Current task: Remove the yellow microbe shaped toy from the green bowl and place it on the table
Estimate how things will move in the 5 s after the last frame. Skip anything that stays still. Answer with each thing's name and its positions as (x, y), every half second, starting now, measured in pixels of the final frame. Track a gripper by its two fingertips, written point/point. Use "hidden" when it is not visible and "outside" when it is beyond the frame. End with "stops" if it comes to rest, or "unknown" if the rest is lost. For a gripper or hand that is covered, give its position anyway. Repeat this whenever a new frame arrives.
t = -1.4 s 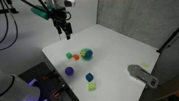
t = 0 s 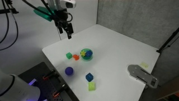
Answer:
yellow microbe toy: (83, 53) (83, 53) (83, 53) (83, 53) (83, 53) (83, 53) (83, 53) (83, 54) (84, 52) (87, 49) (91, 51)
gripper: (69, 39)/(62, 34) (73, 39)/(66, 34) (78, 41)/(71, 37) (81, 45)/(75, 41) (82, 47)/(77, 44) (85, 50)/(79, 47) (85, 53)/(80, 50) (83, 54)/(81, 52) (84, 52)/(83, 52) (84, 46)/(83, 45) (91, 49)/(91, 48)

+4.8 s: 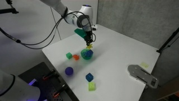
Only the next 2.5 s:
yellow microbe toy: (89, 47) (94, 58) (91, 66) (93, 64) (93, 62) (93, 61)
gripper: (88, 46)/(88, 45) (93, 56)/(92, 56) (90, 65)/(89, 65) (91, 65)/(88, 61) (88, 56)/(82, 51) (82, 44)/(76, 40)

